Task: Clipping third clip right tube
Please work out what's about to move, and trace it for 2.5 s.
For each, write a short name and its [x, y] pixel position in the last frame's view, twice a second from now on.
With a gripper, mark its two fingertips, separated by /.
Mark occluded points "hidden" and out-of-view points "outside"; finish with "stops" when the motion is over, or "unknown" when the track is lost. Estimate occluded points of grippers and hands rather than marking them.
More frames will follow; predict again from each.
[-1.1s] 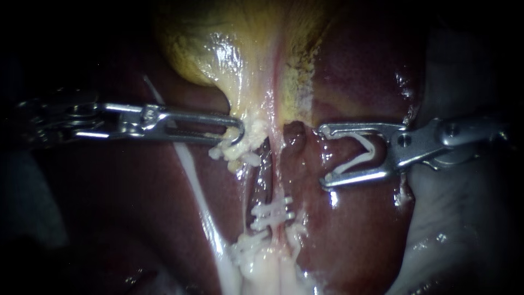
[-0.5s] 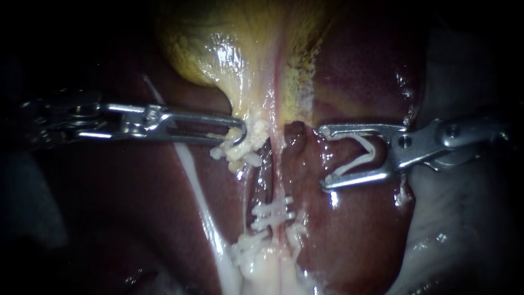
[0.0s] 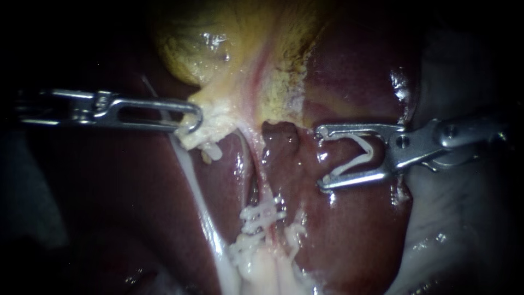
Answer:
white surgical clip: [350, 154] [320, 163] [291, 172] [265, 177] [258, 168] [250, 159]
right gripper: [315, 130]/[319, 187] [289, 142]/[290, 194] [262, 153]/[261, 200] [239, 161]/[236, 203] [231, 152]/[227, 192] [223, 144]/[219, 181]

